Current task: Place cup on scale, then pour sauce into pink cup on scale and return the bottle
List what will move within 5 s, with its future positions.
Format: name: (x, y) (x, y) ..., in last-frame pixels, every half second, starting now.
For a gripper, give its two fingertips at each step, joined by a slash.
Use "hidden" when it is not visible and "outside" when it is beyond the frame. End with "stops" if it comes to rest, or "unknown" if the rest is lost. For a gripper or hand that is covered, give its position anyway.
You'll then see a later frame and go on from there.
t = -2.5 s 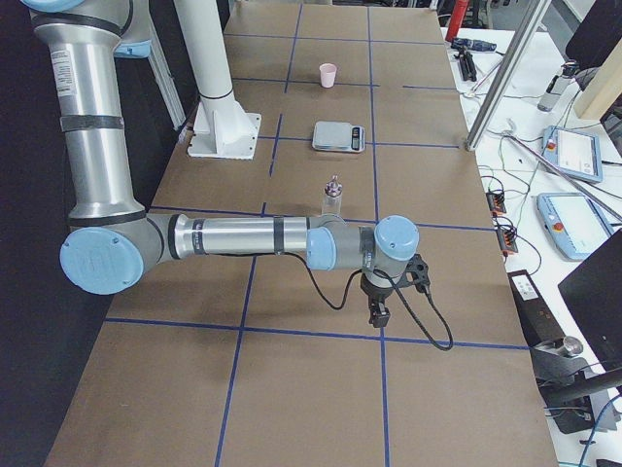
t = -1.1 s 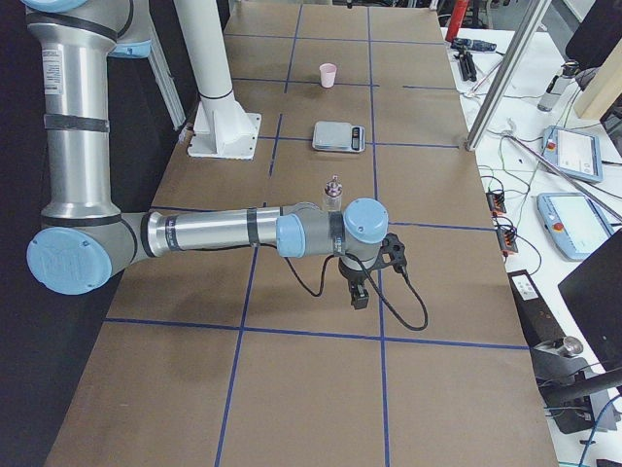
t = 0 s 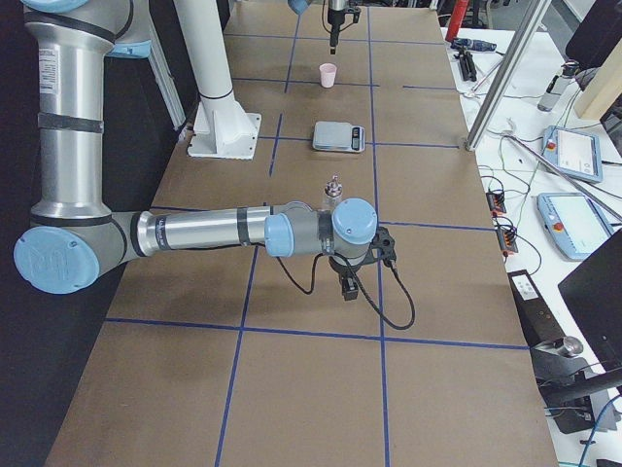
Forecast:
pink cup: (328, 75) (328, 75) (328, 75) (328, 76) (334, 86) (341, 101) (344, 111) (342, 116) (340, 121) stops
robot's left gripper: (336, 46)/(334, 54) (336, 57)/(333, 66) (333, 64)/(331, 71) (331, 68)/(331, 70) (335, 72)/(335, 72) (342, 91)/(342, 91) (345, 106)/(345, 106) (343, 112)/(343, 112) (341, 113)/(341, 114) (338, 111)/(339, 116) (342, 88)/(343, 94)
robot's right gripper: (338, 260)/(346, 292) (337, 261)/(345, 293) (337, 261)/(344, 293) (336, 260)/(344, 293) (336, 257)/(343, 289) (336, 252)/(343, 285) (336, 252)/(343, 284) (336, 252)/(343, 284) (335, 252)/(343, 285) (336, 252)/(343, 284) (340, 239)/(346, 271)

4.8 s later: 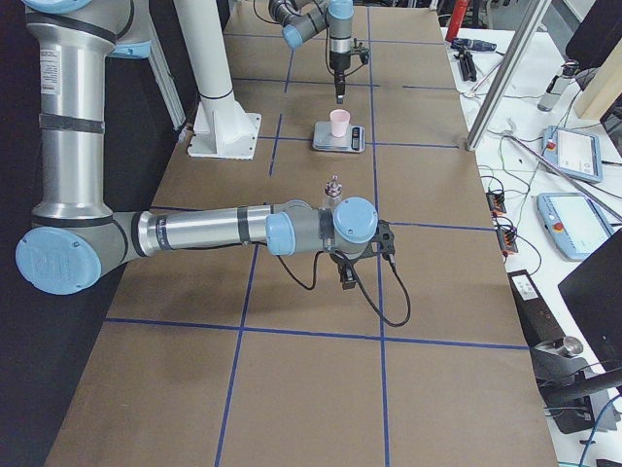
robot's left gripper: (340, 99)/(341, 104) (344, 79)/(345, 84) (345, 78)/(346, 83) (346, 77)/(347, 82) (348, 75)/(350, 80) (349, 74)/(351, 79) (348, 70)/(350, 74) (347, 69)/(349, 74) (353, 54)/(354, 59) (356, 41)/(354, 48) (355, 39)/(353, 46)
robot's right gripper: (338, 247)/(344, 279) (339, 221)/(344, 250) (321, 196)/(325, 222) (307, 190)/(311, 214) (313, 190)/(316, 213) (319, 195)/(321, 215) (320, 199)/(320, 219) (325, 200)/(325, 219) stops

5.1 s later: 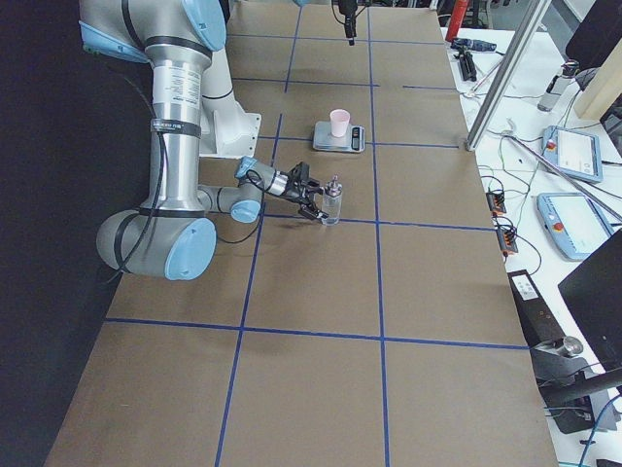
clear glass sauce bottle: (331, 202) (331, 202) (332, 202) (334, 197) (337, 193) (340, 177) (341, 153) (341, 131) (344, 130) stops
robot's right gripper: (330, 197)/(329, 217) (333, 202)/(331, 221) (337, 204)/(335, 223) (340, 205)/(339, 219) (343, 201)/(343, 214) (347, 185)/(348, 196) (347, 155)/(349, 164) (345, 141)/(347, 148) (348, 146)/(352, 149) (354, 139)/(358, 136) (353, 140)/(357, 135)

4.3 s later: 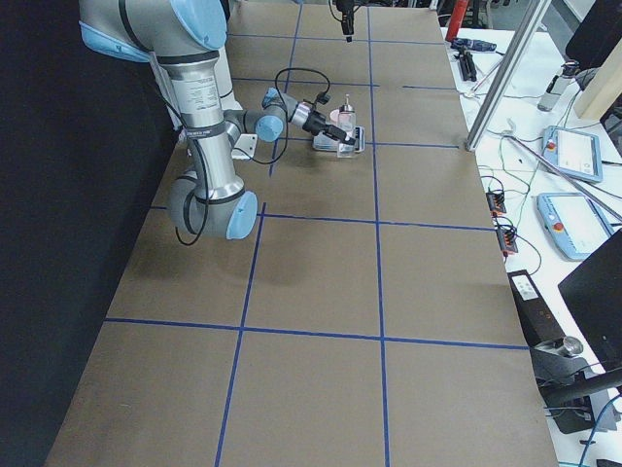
robot's right gripper: (351, 145)/(355, 145) (354, 138)/(358, 135) (352, 142)/(357, 136) (351, 148)/(356, 140) (349, 148)/(354, 139) (351, 147)/(356, 136) (354, 147)/(359, 134) (355, 146)/(360, 132) (356, 144)/(362, 130) stops

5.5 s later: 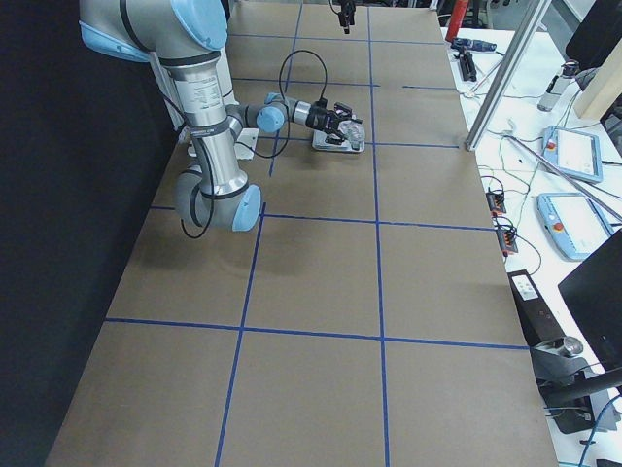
clear glass sauce bottle: (351, 129) (349, 131) (348, 132) (346, 132) (345, 132) (344, 144) (342, 164) (340, 184) (339, 194) stops
robot's right gripper: (358, 140)/(363, 124) (357, 138)/(363, 123) (355, 142)/(361, 130) (352, 144)/(356, 138) (349, 142)/(351, 146) (351, 152)/(349, 164) (348, 182)/(346, 196) (347, 194)/(344, 208) (347, 197)/(344, 211) stops

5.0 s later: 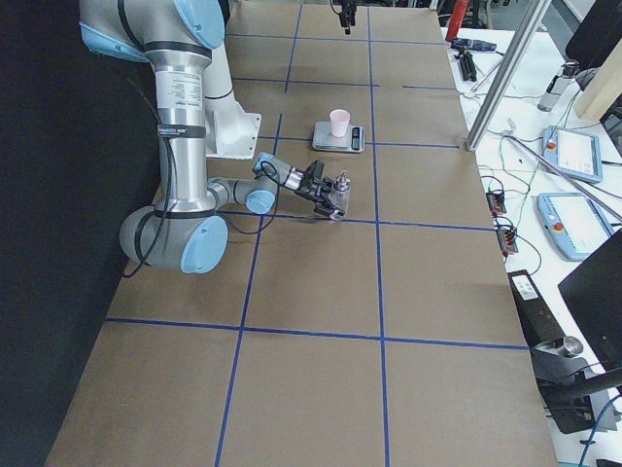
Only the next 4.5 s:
robot's left gripper: (354, 27)/(349, 35) (354, 27)/(349, 35) (354, 27)/(349, 35) (354, 27)/(349, 35) (354, 27)/(349, 35) (354, 28)/(349, 36) (353, 29)/(349, 37) (354, 30)/(350, 38) (355, 30)/(350, 38) (366, 12)/(361, 21)
robot's right gripper: (348, 201)/(345, 214) (348, 198)/(345, 213) (346, 192)/(342, 211) (335, 191)/(332, 209) (324, 196)/(322, 216) (315, 212)/(315, 234) (318, 229)/(318, 251) (330, 241)/(334, 265) (348, 252)/(356, 277) (351, 270)/(363, 299)

